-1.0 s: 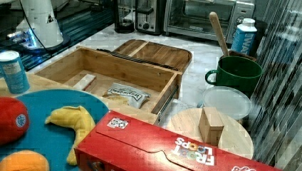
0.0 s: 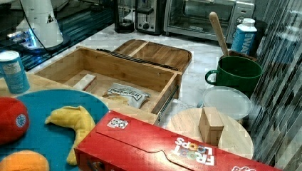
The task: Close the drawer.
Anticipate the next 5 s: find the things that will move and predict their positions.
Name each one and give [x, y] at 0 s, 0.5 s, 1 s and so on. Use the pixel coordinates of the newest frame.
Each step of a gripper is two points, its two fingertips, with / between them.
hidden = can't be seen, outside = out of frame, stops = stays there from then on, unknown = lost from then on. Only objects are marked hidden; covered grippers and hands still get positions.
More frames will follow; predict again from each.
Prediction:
wooden drawer with black handle: [113, 85] [113, 85] [113, 85] [113, 85] [113, 85] [113, 85] [113, 85] [111, 87] [105, 92] [94, 101] [84, 110]
black robot gripper: outside outside [145, 21]/[147, 21] [143, 28]/[146, 28] [140, 40]/[143, 39] [138, 51]/[140, 51] [133, 59]/[136, 58] [130, 62]/[133, 61] [127, 67]/[130, 67] [120, 74]/[123, 74] [114, 81]/[117, 82]

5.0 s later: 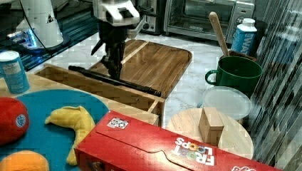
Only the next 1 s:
wooden drawer with black handle: [84, 110] [77, 116] [70, 122]
black robot gripper: [114, 81]/[117, 82] [106, 87]/[110, 88] [99, 93]/[103, 94]

